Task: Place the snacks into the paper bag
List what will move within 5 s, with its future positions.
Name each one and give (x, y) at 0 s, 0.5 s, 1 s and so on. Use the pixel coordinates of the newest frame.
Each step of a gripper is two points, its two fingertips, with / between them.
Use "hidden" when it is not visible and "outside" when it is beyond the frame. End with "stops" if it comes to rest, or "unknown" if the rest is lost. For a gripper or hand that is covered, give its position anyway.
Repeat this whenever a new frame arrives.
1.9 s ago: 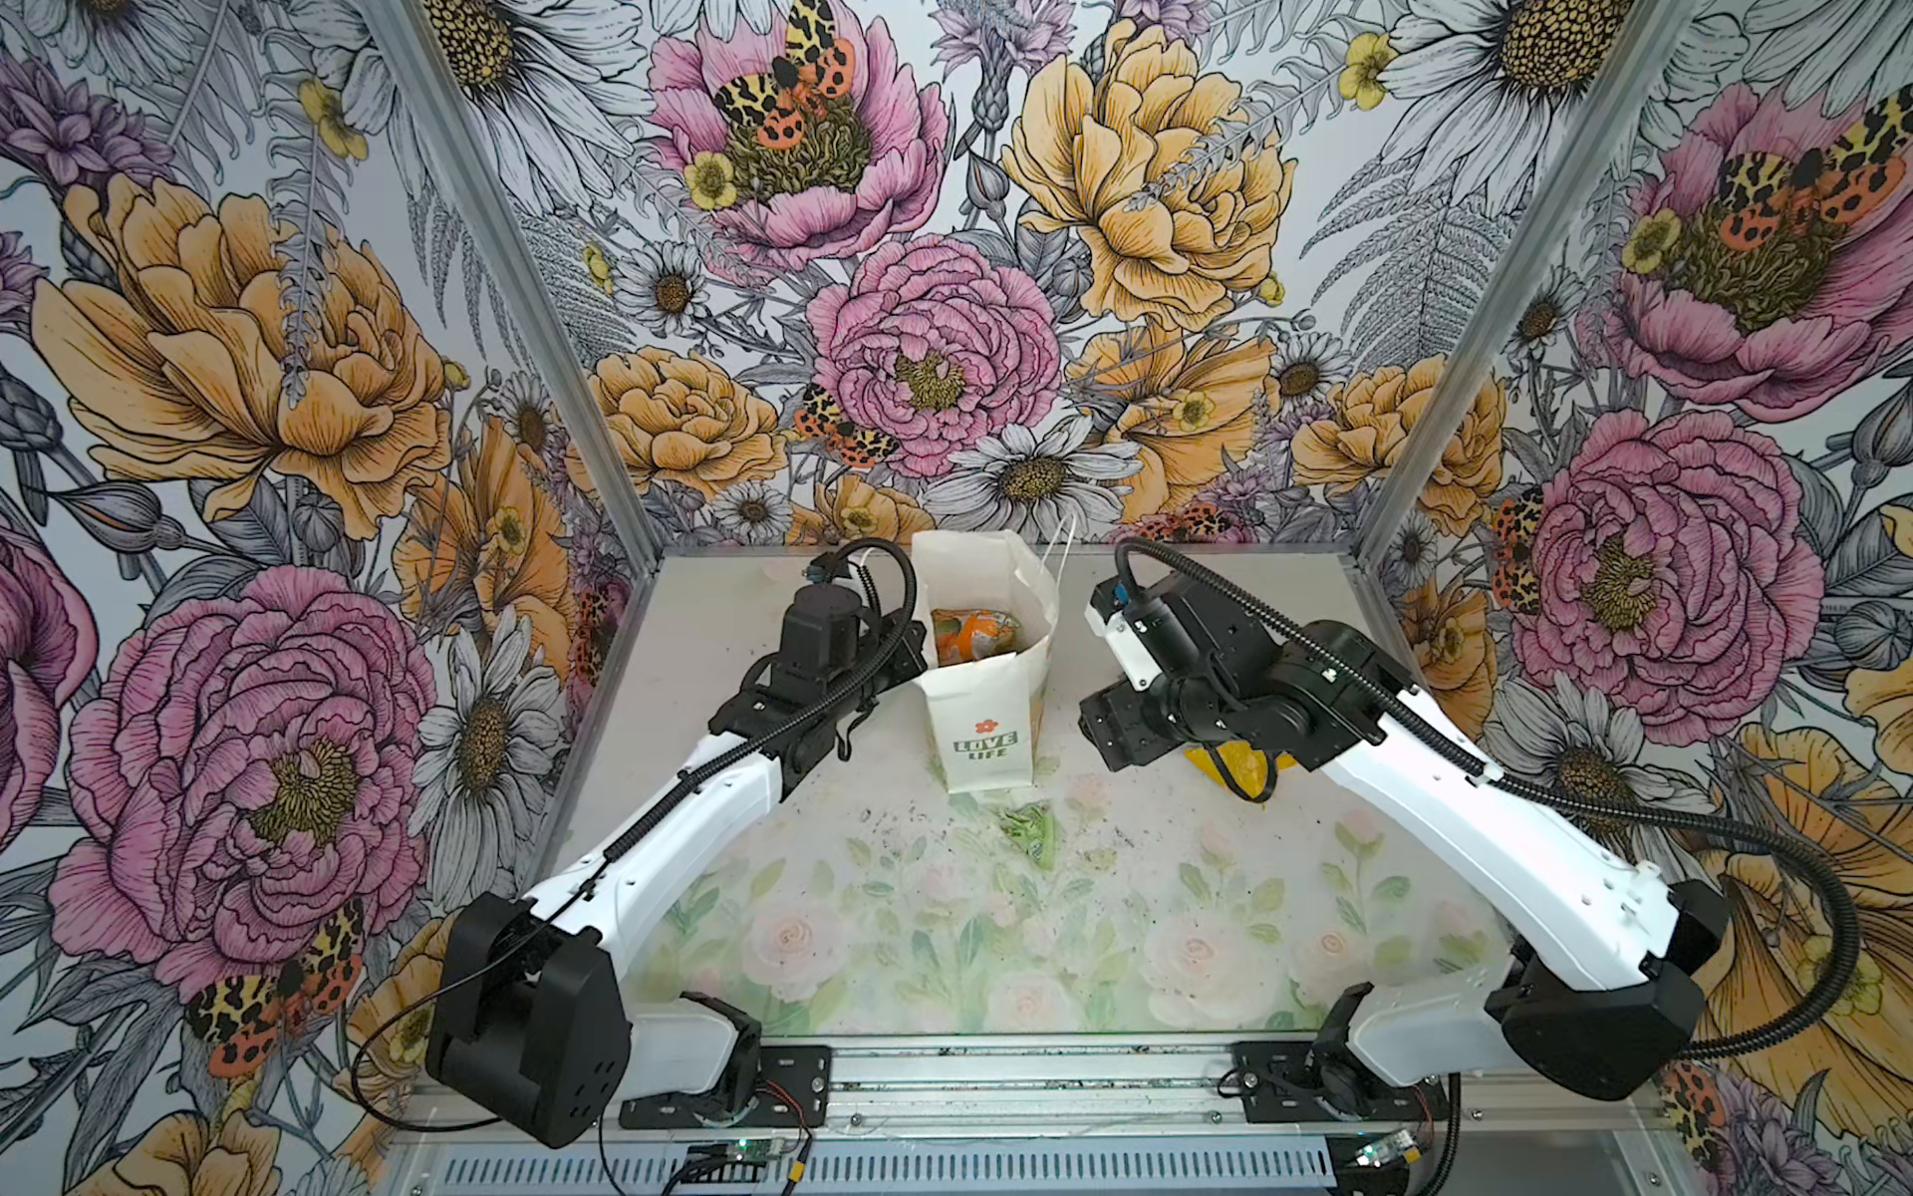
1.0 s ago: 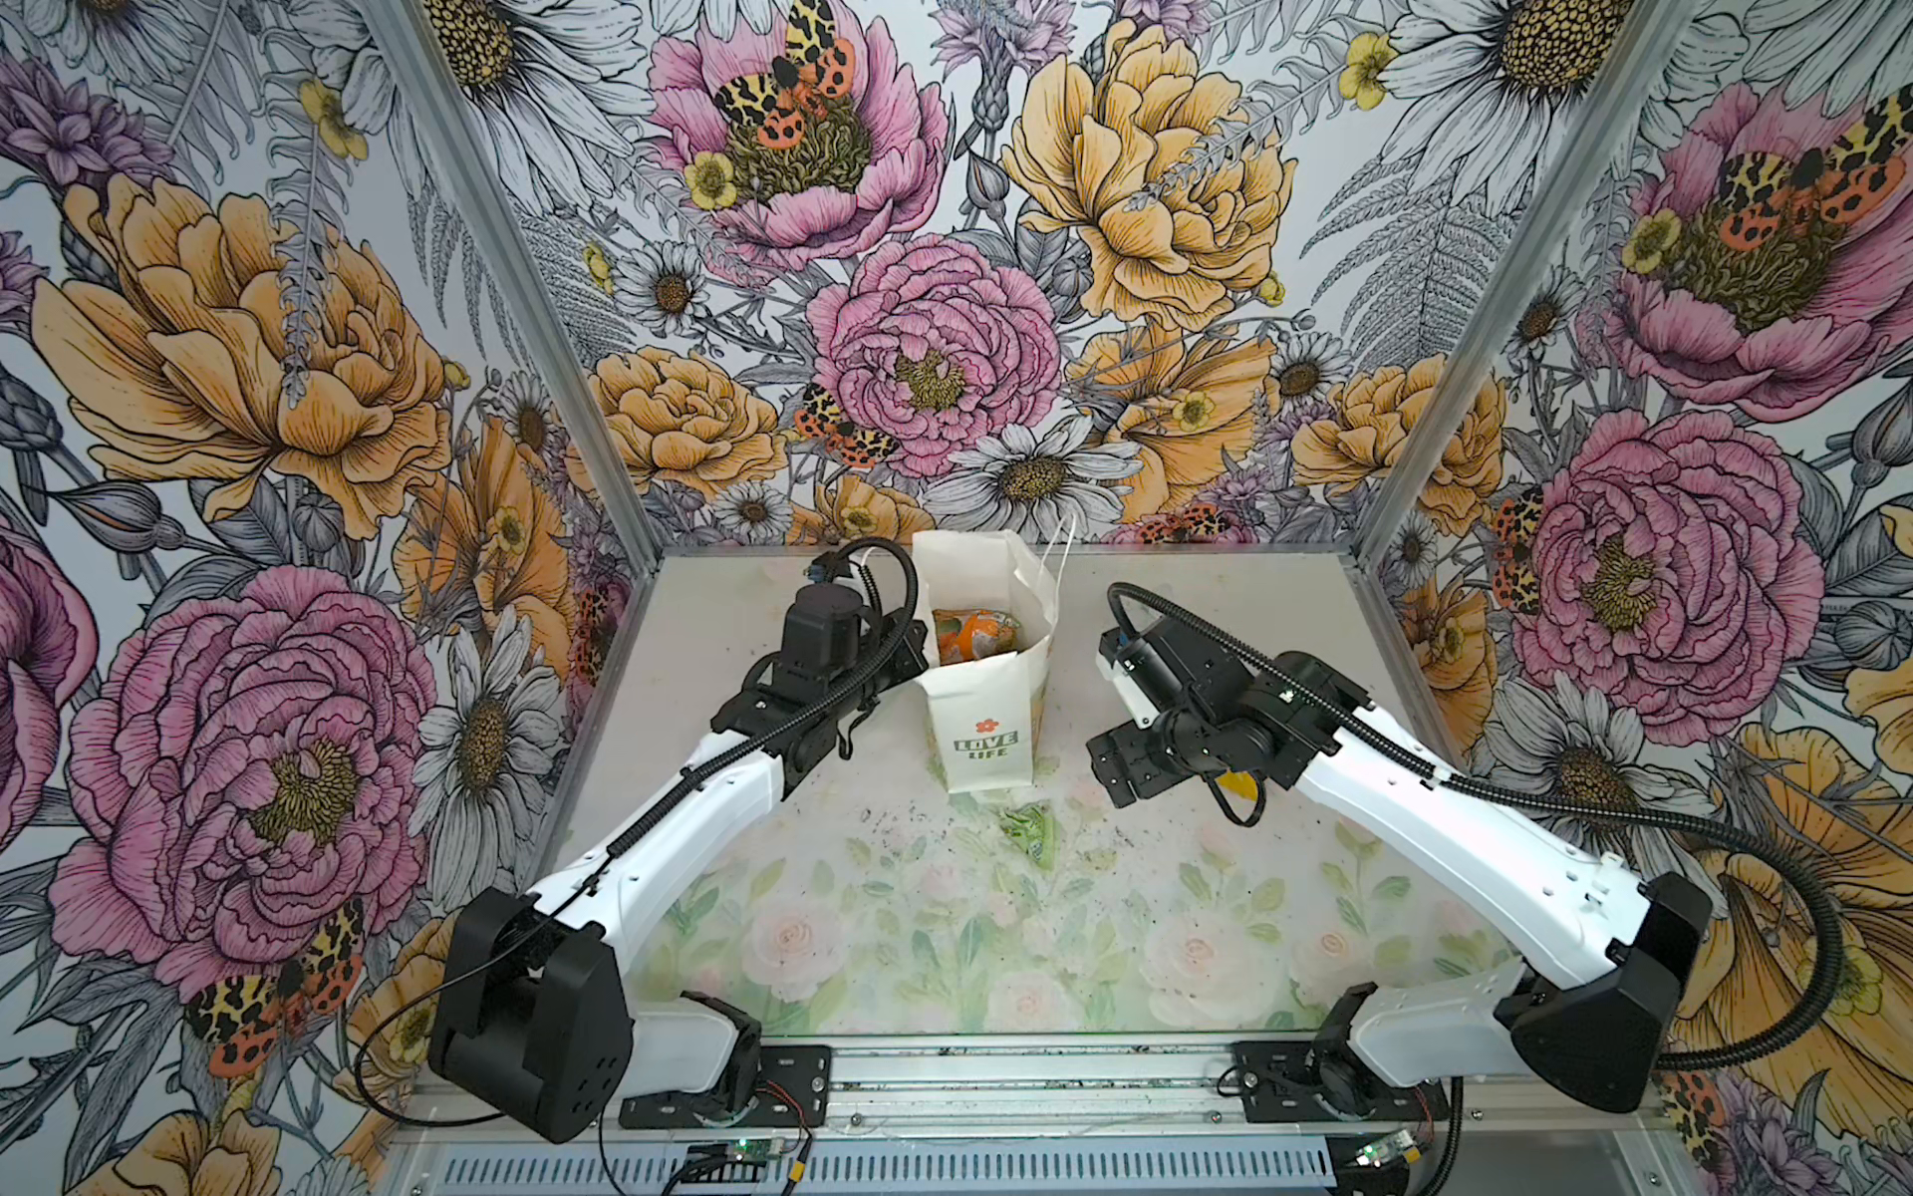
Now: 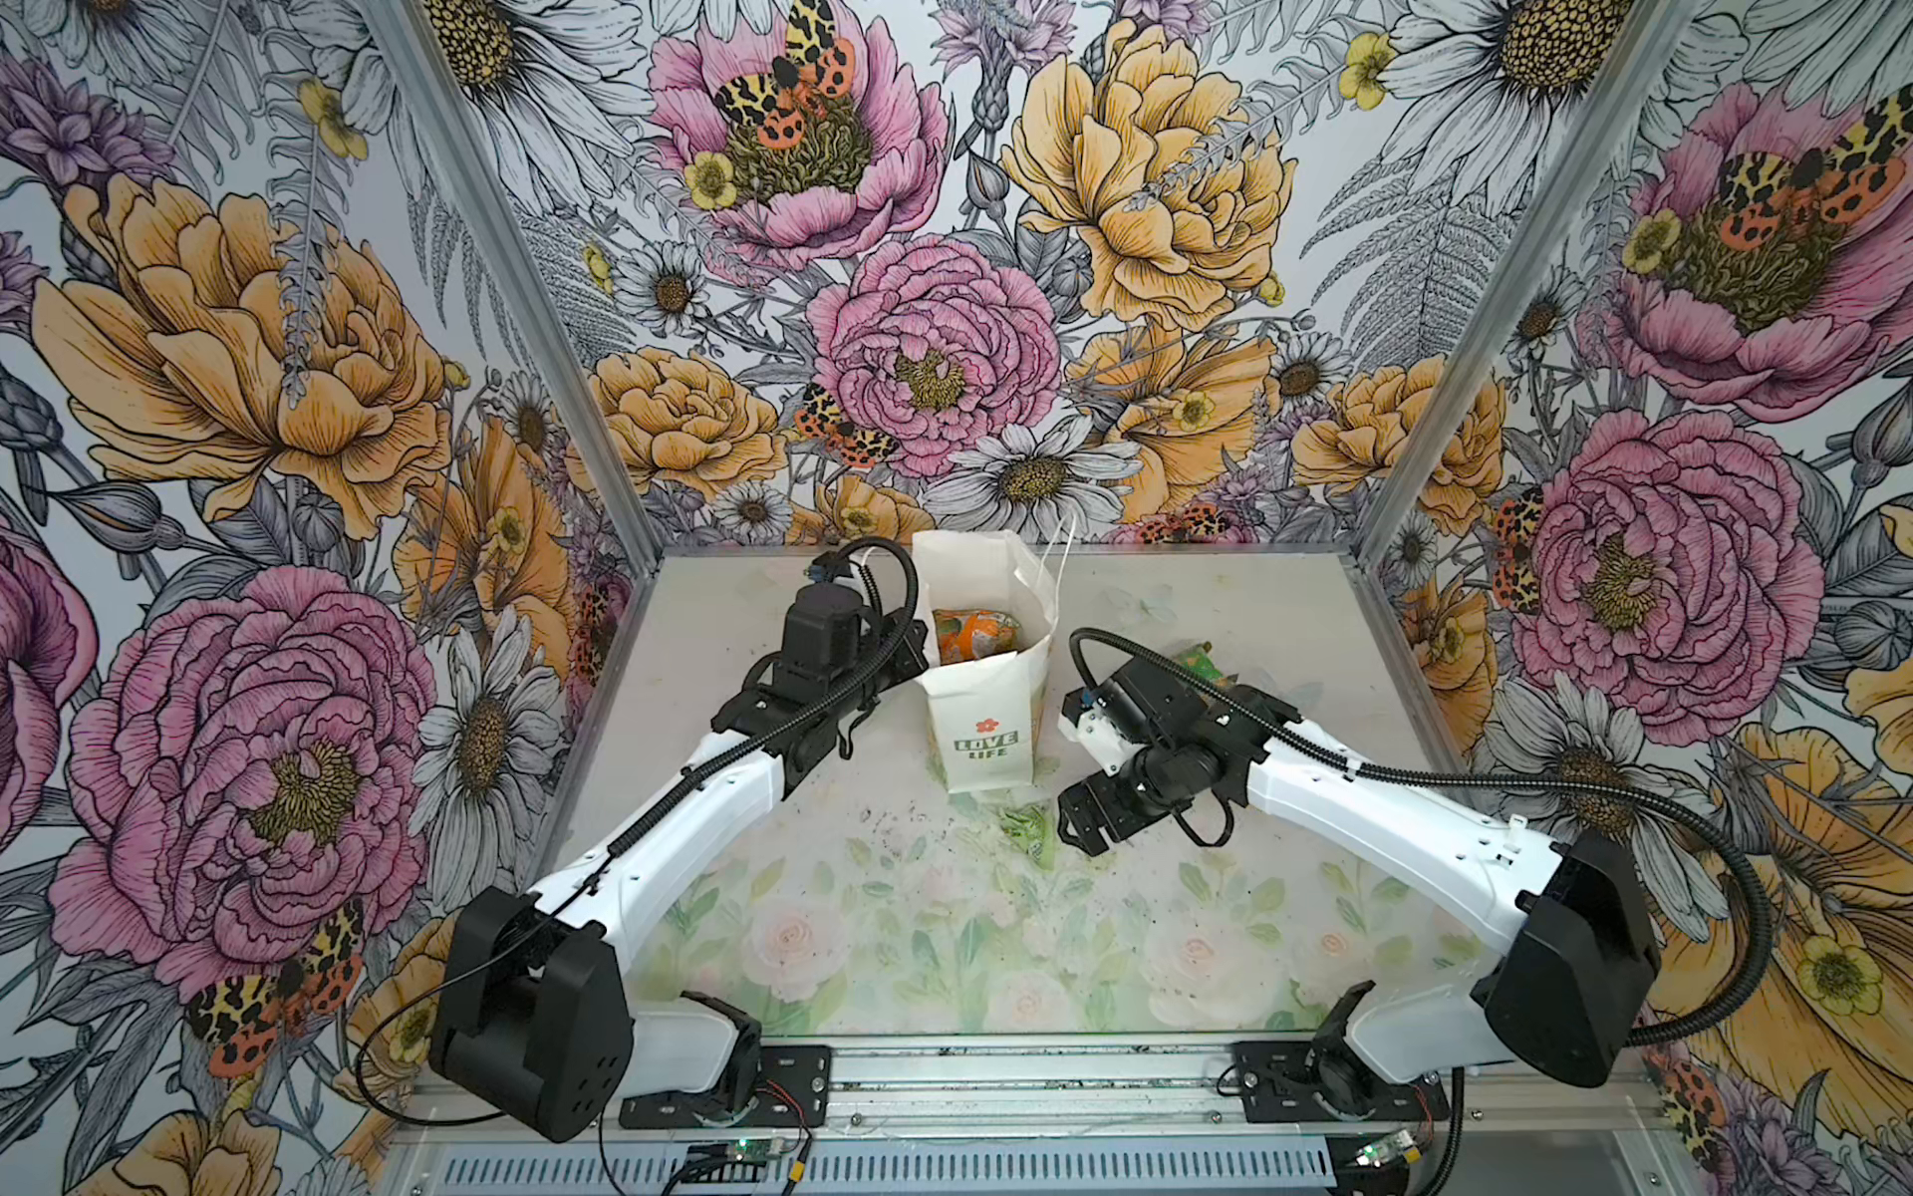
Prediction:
small light green snack packet: (1028, 831) (1028, 831) (1028, 831) hidden hidden hidden hidden hidden (1037, 828) (1042, 808) (1049, 765)
robot's right gripper: (1063, 836)/(1123, 802) (1035, 842)/(1088, 803) (1021, 844)/(1071, 804) (1010, 844)/(1057, 805) (1005, 847)/(1051, 809) (998, 854)/(1042, 815) (1004, 848)/(1042, 816) (1017, 842)/(1043, 821) (1024, 838)/(1045, 821) (1033, 825)/(1053, 809) (1031, 779)/(1051, 761)

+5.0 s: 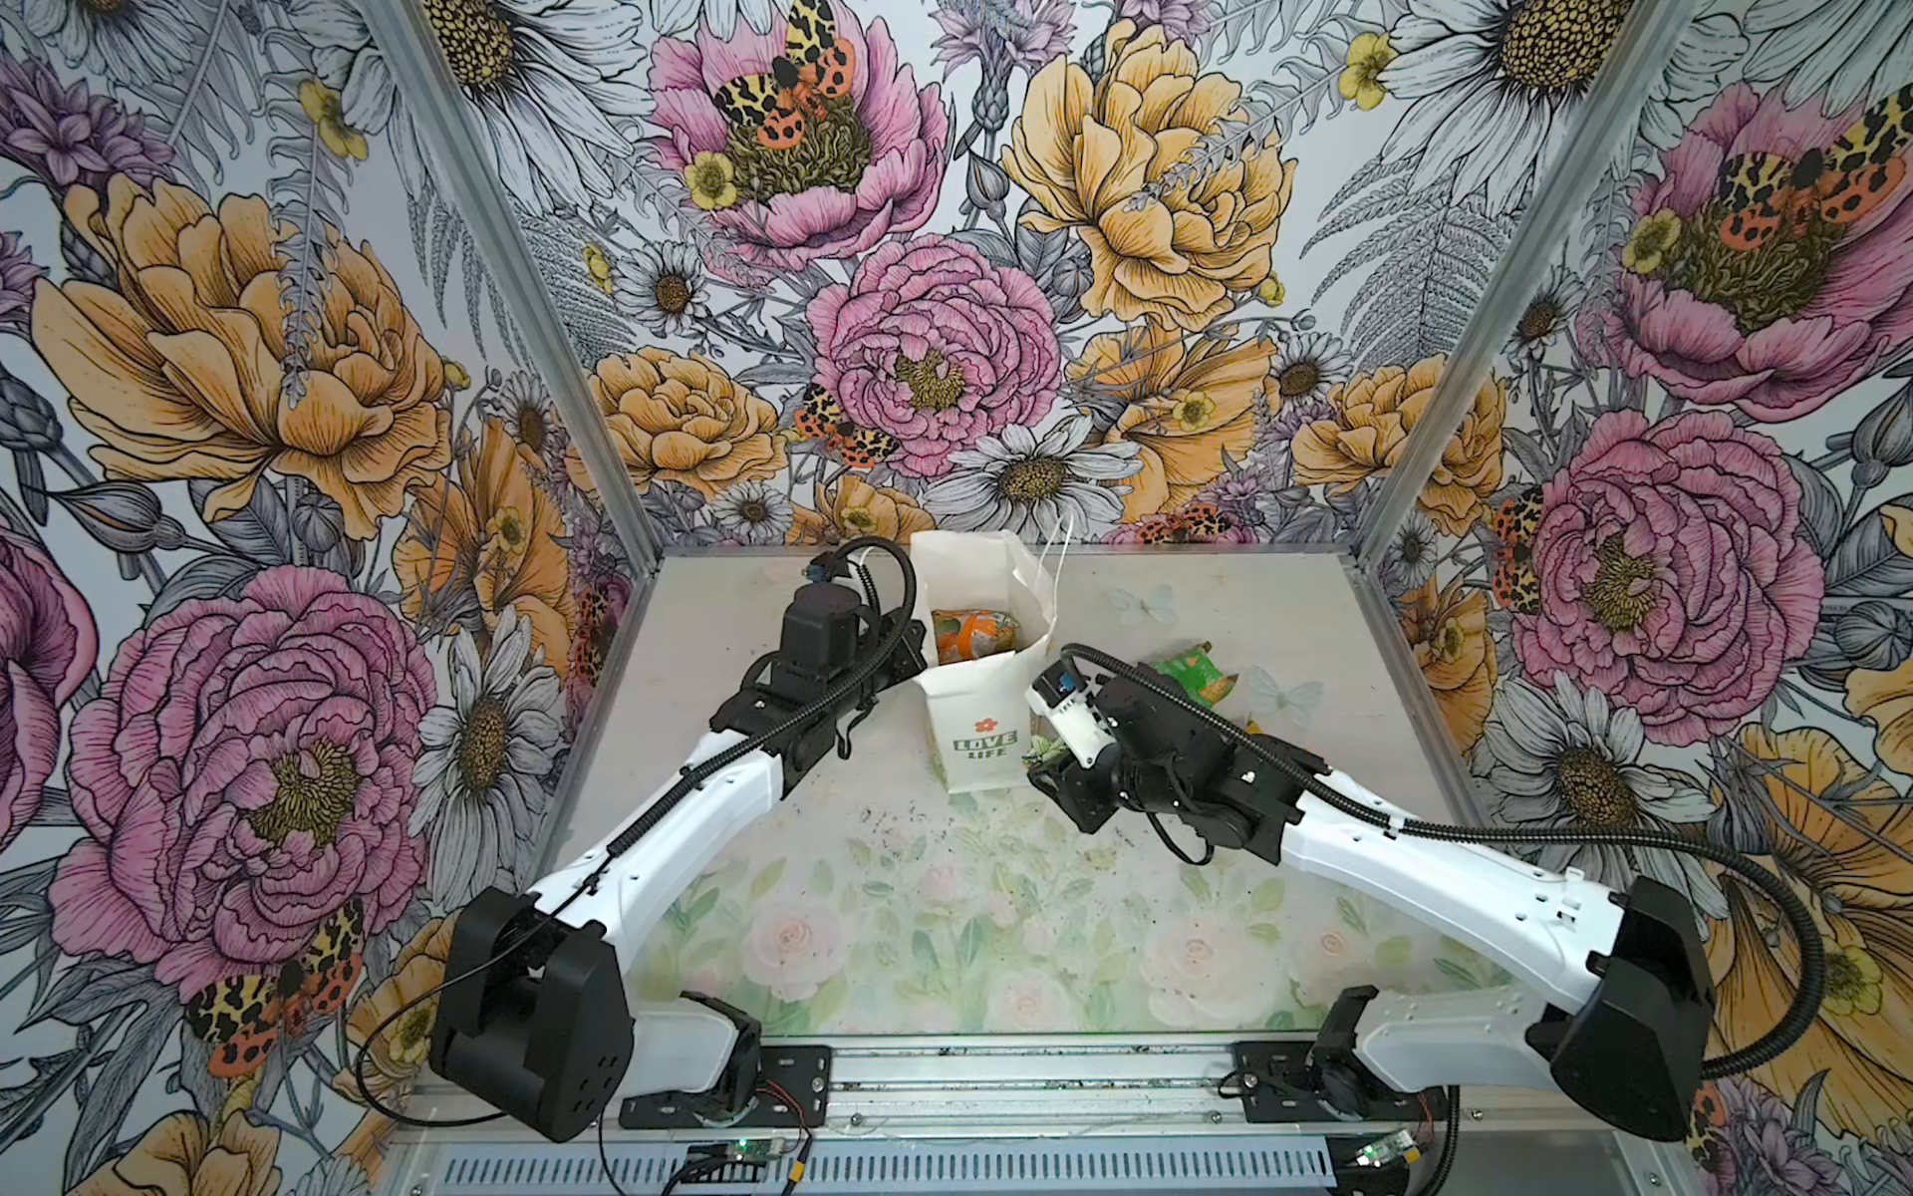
small light green snack packet: (1049, 765) (1049, 718) (1037, 628) (989, 559) (965, 544) (956, 544) hidden hidden hidden hidden hidden
robot's right gripper: (1031, 779)/(1051, 761) (1023, 734)/(1042, 717) (1011, 647)/(1030, 632) (971, 582)/(989, 571) (951, 566)/(970, 558) (940, 568)/(965, 559) (928, 568)/(972, 551) (948, 555)/(998, 533) (1013, 564)/(1069, 536) (1083, 606)/(1146, 582) (1121, 643)/(1192, 631)

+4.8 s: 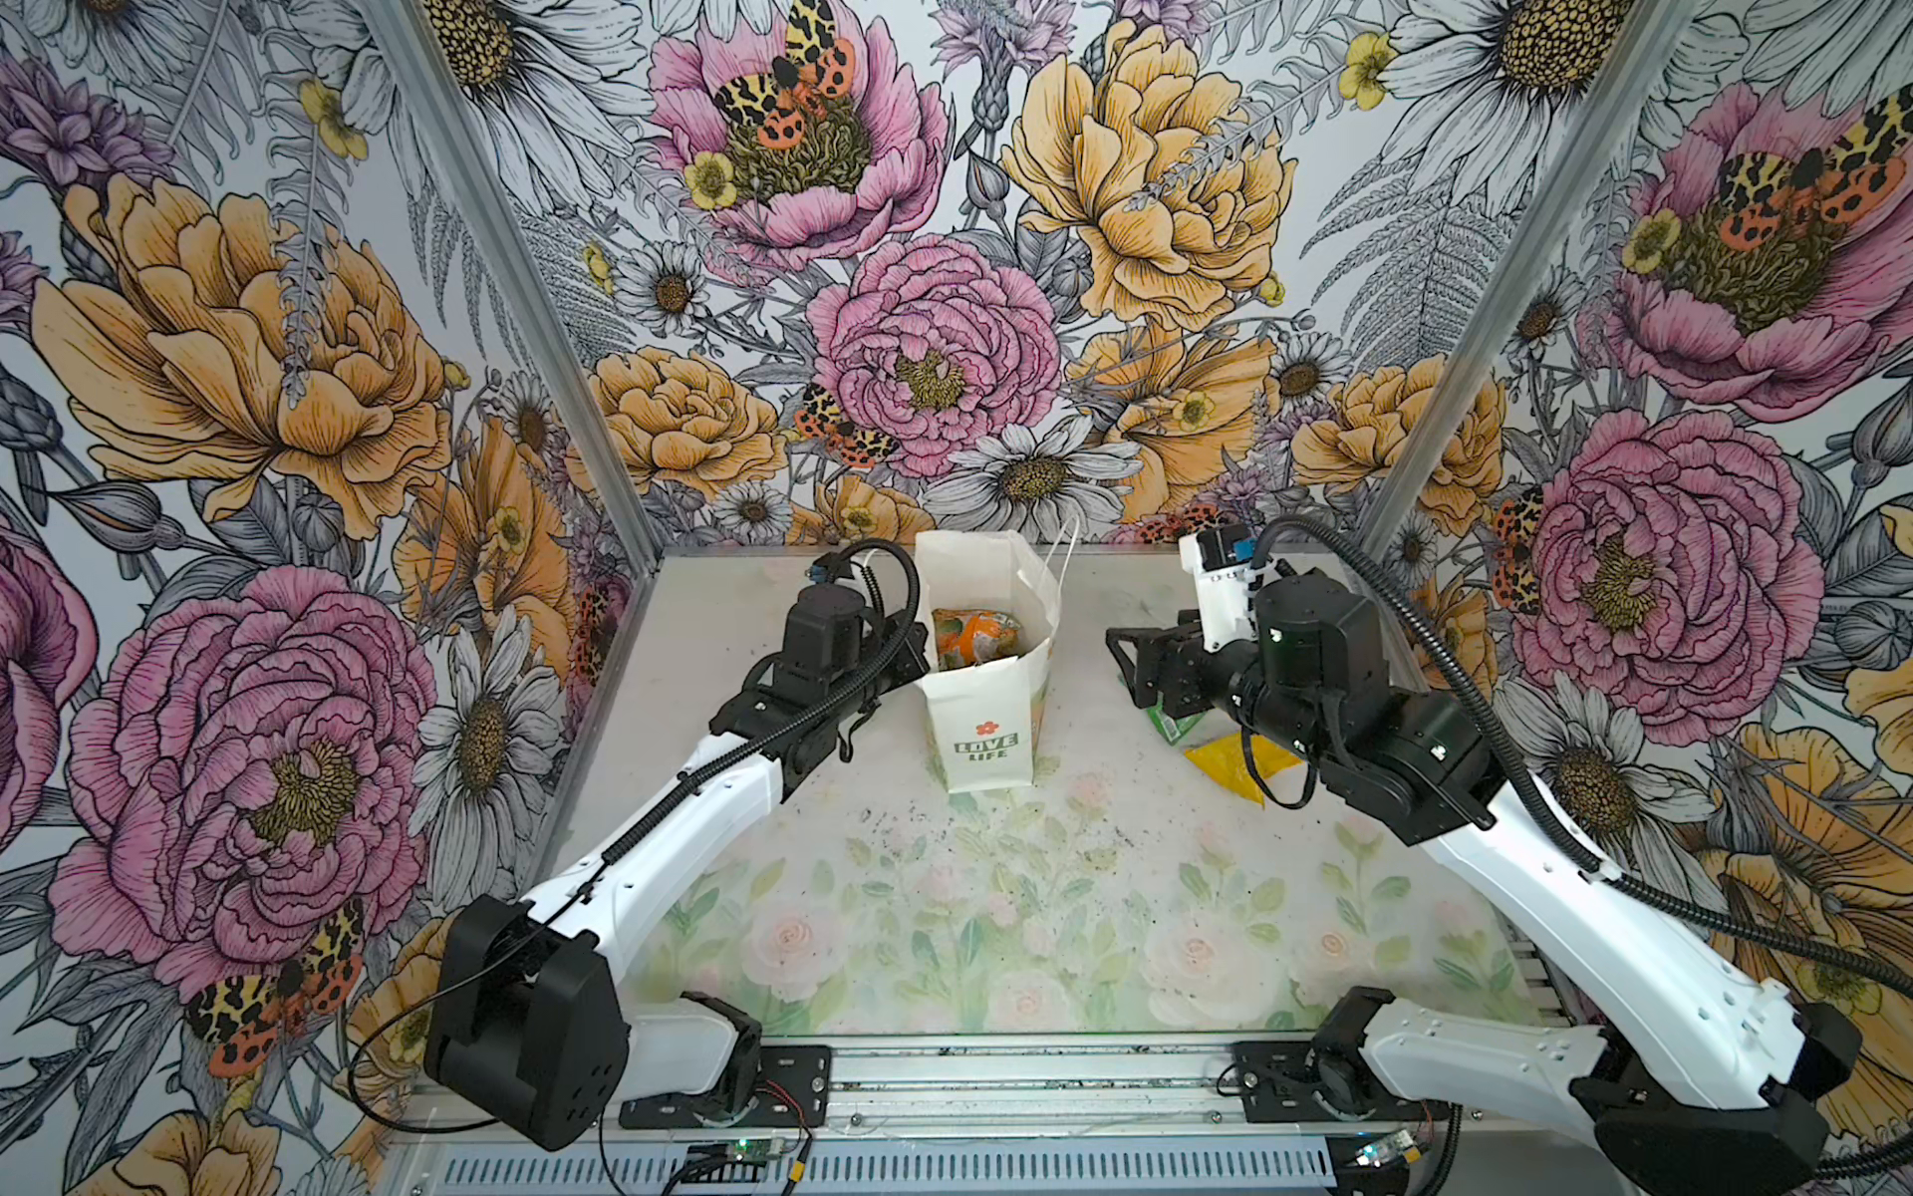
robot's right gripper: (1110, 634)/(1178, 618) (1132, 648)/(1207, 644) (1160, 641)/(1243, 655) (1180, 629)/(1259, 657) (1202, 622)/(1273, 668) (1208, 631)/(1269, 686) (1192, 637)/(1249, 691) (1180, 645)/(1235, 698) (1172, 649)/(1225, 700) stops

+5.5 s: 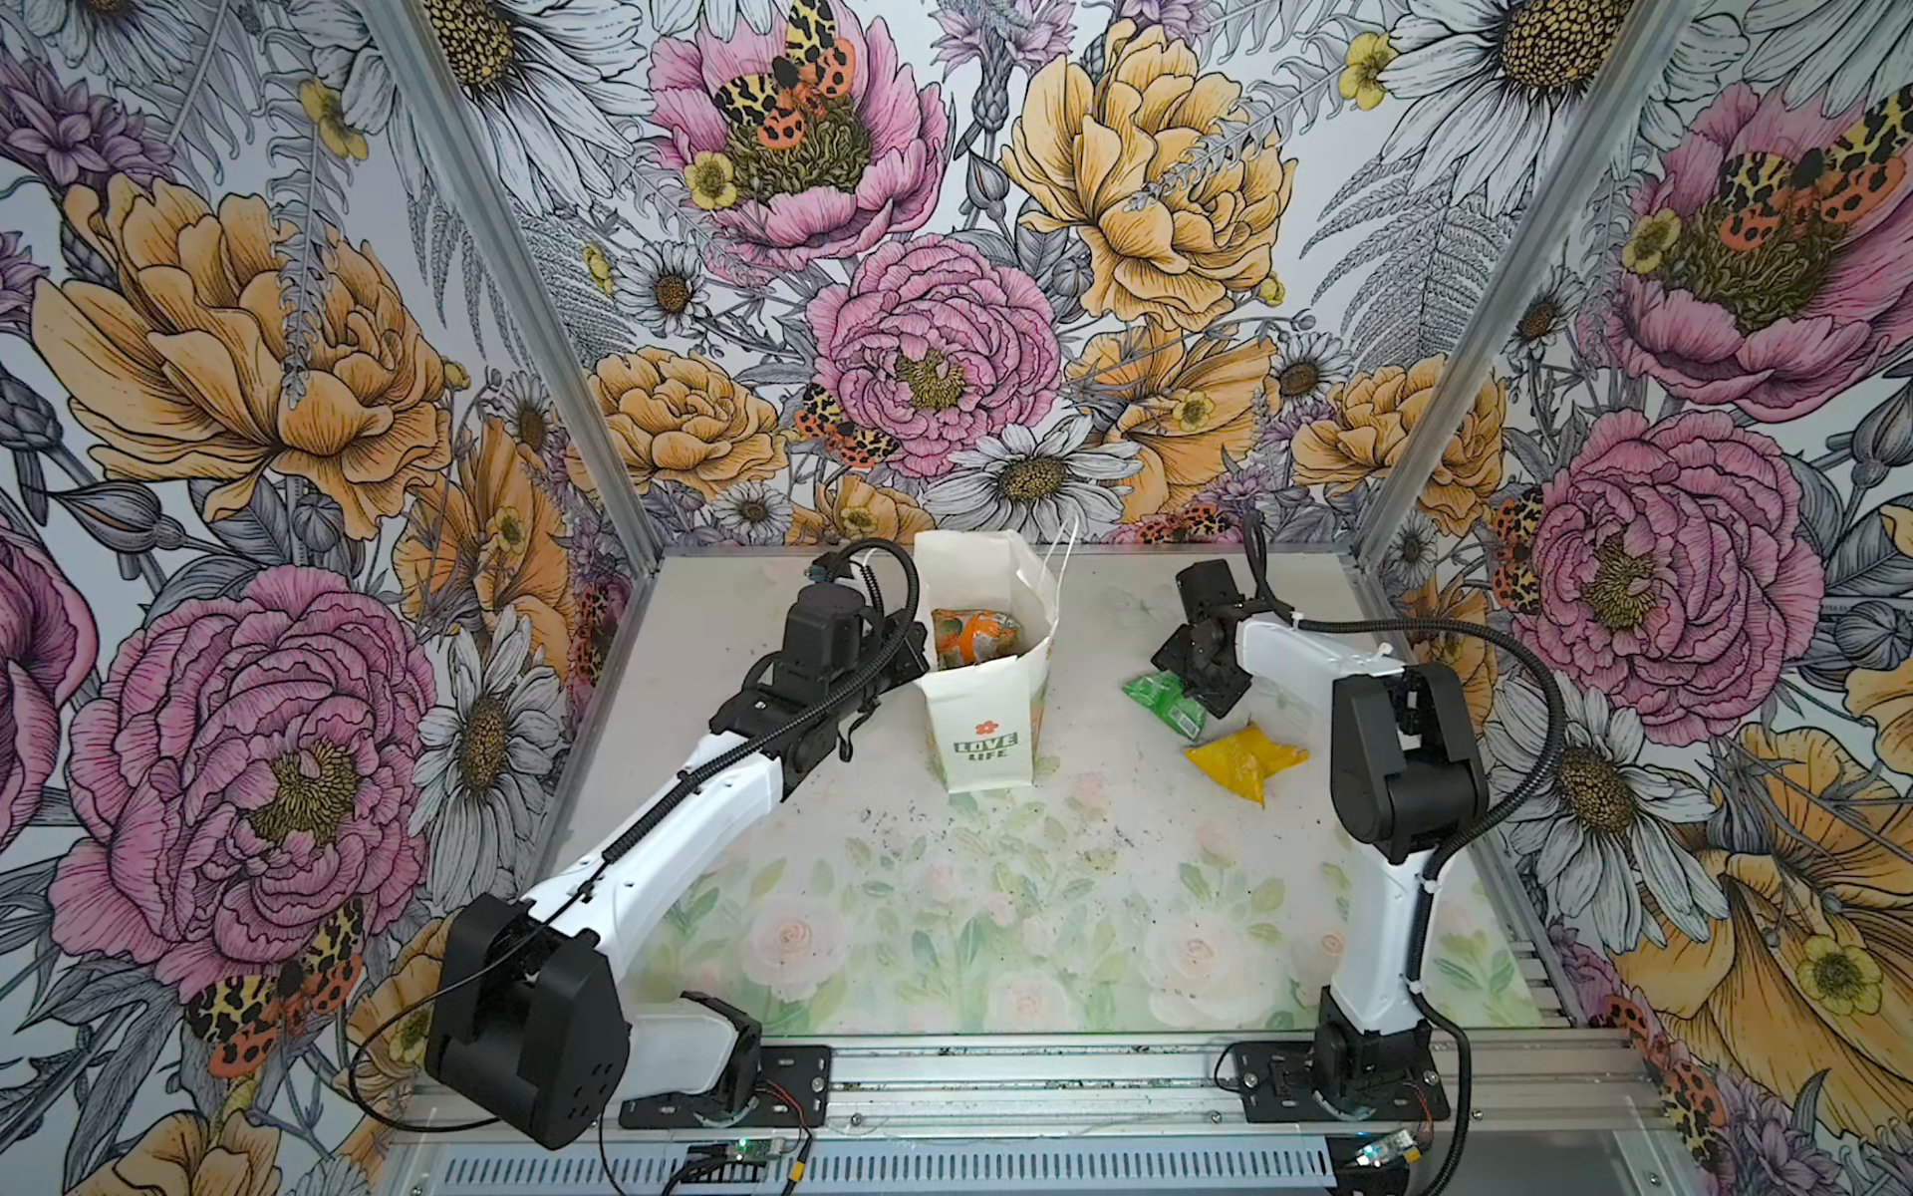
green chip bag: (1178, 694) (1184, 679) (1196, 643) (1190, 595) (1184, 547) (1148, 531) (1103, 524) (1039, 544) (995, 567) (982, 578) (979, 584)
robot's right gripper: (1172, 667)/(1211, 700) (1183, 652)/(1209, 675) (1194, 623)/(1220, 643) (1196, 579)/(1221, 595) (1176, 523)/(1204, 535) (1132, 506)/(1161, 512) (1085, 503)/(1115, 503) (1014, 521)/(1044, 519) (974, 544)/(1003, 542) (964, 555)/(993, 553) (967, 560)/(996, 559)

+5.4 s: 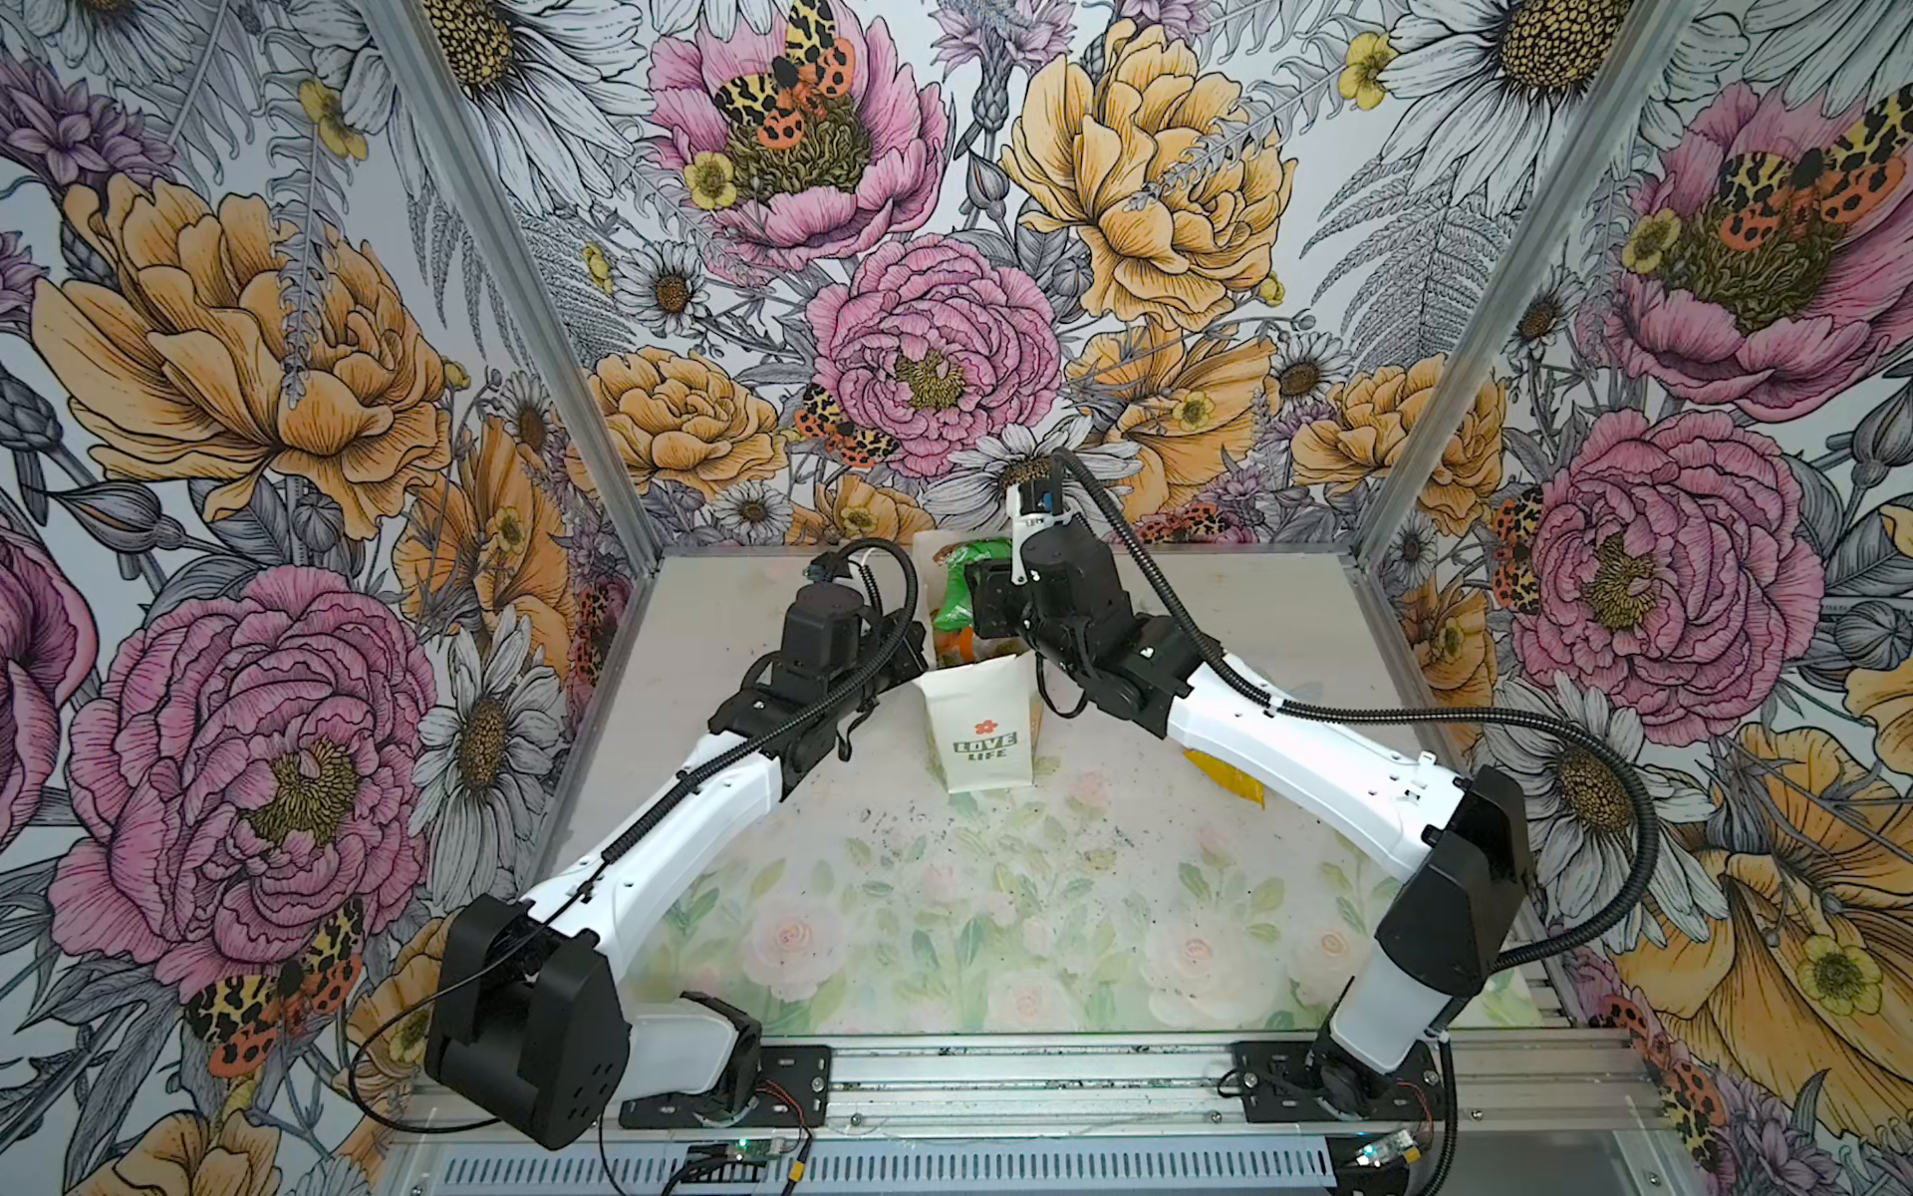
green chip bag: (977, 589) (977, 592) (972, 588) (963, 584) (960, 585) (960, 586) (963, 600) (969, 615) (974, 623) stops
robot's right gripper: (969, 567)/(998, 566) (970, 572)/(1000, 571) (967, 563)/(997, 561) (953, 557)/(985, 553) (953, 565)/(988, 560) (949, 566)/(993, 560) (946, 566)/(997, 559) (949, 563)/(1001, 555) (980, 537)/(1040, 523) (1041, 566)/(1115, 552) (1097, 623)/(1173, 614)

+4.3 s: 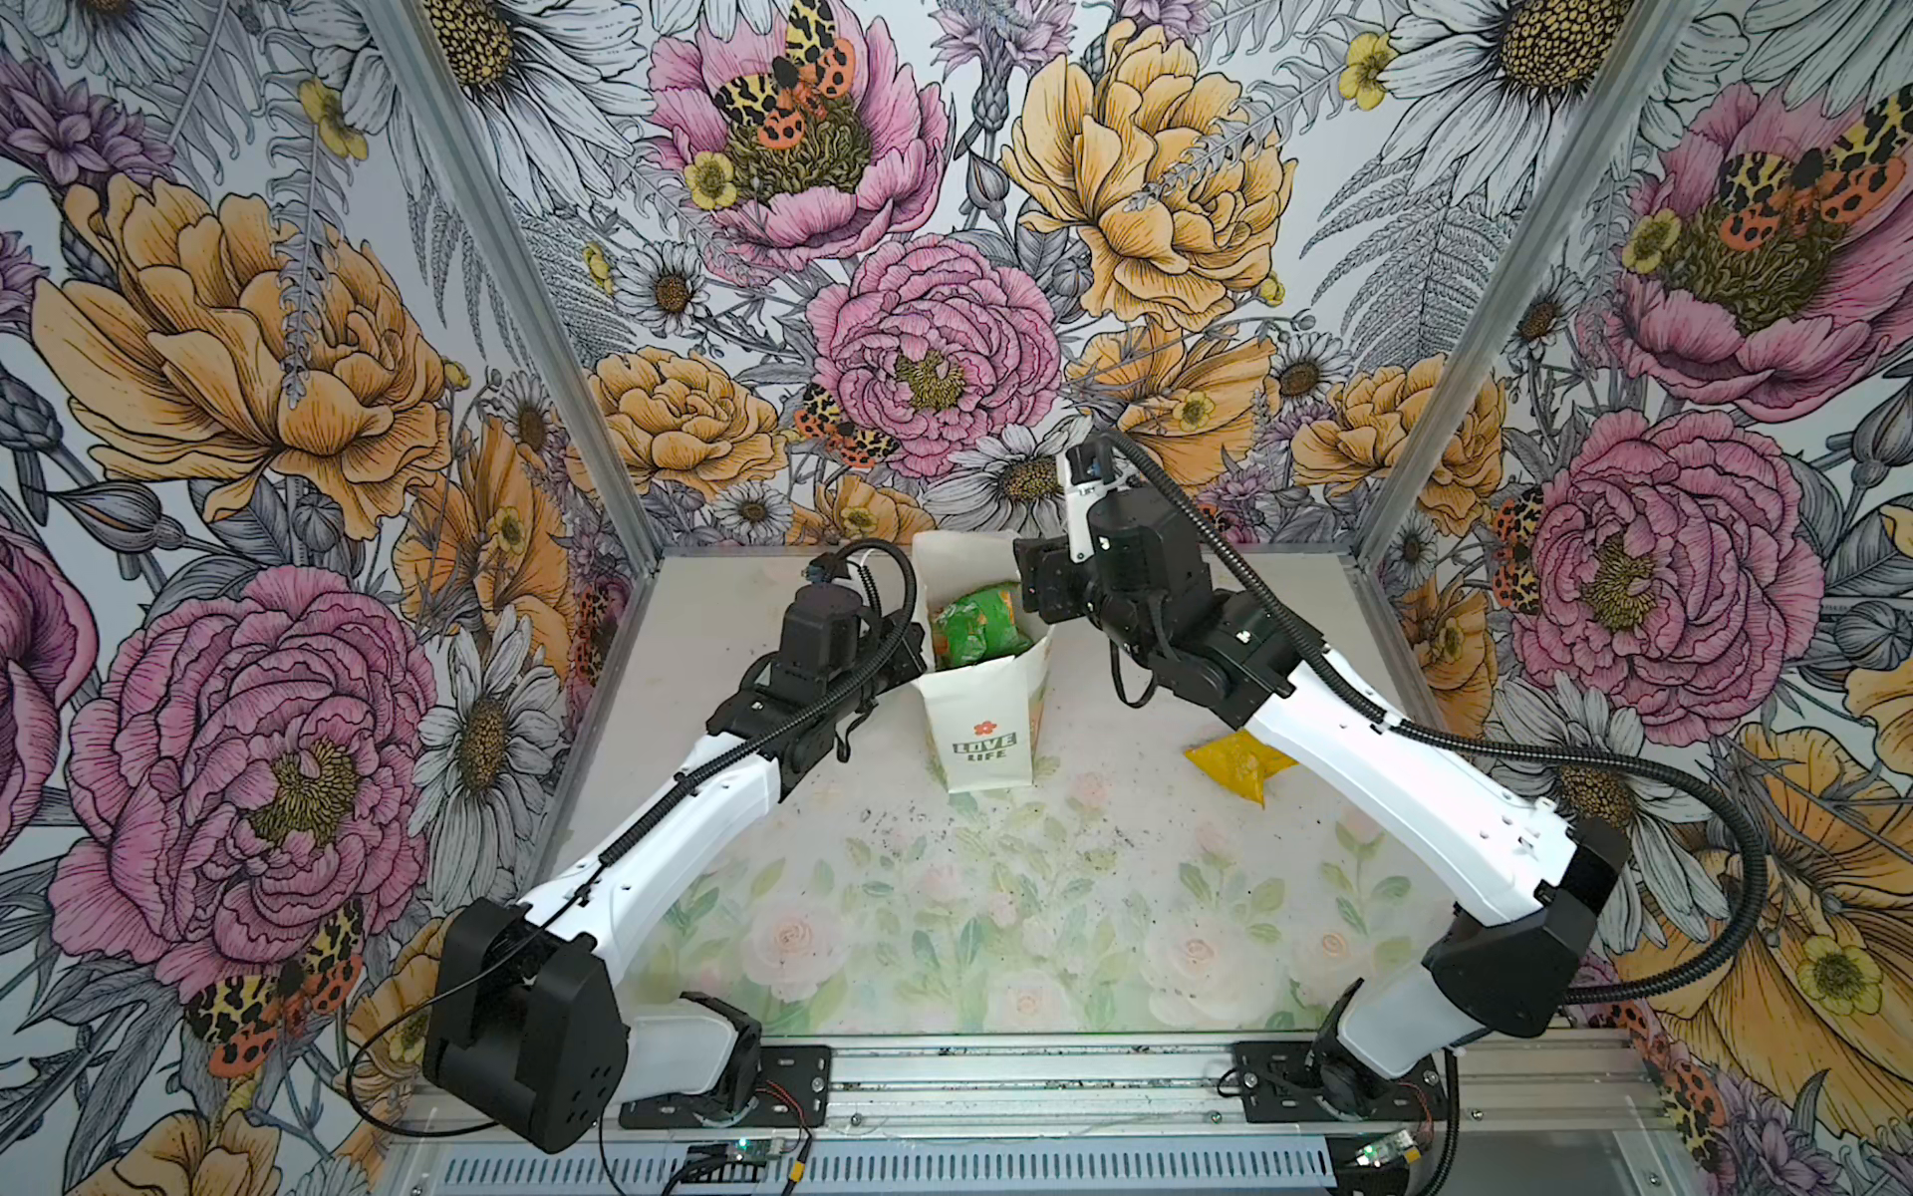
robot's right gripper: (1016, 546)/(1082, 532) (1078, 612)/(1153, 601) (1122, 636)/(1201, 631) (1153, 666)/(1245, 671) (1208, 690)/(1294, 721) (1247, 708)/(1316, 765) (1246, 716)/(1308, 778) (1231, 724)/(1289, 784) (1224, 734)/(1280, 792) (1213, 742)/(1269, 796) (1209, 750)/(1265, 800)

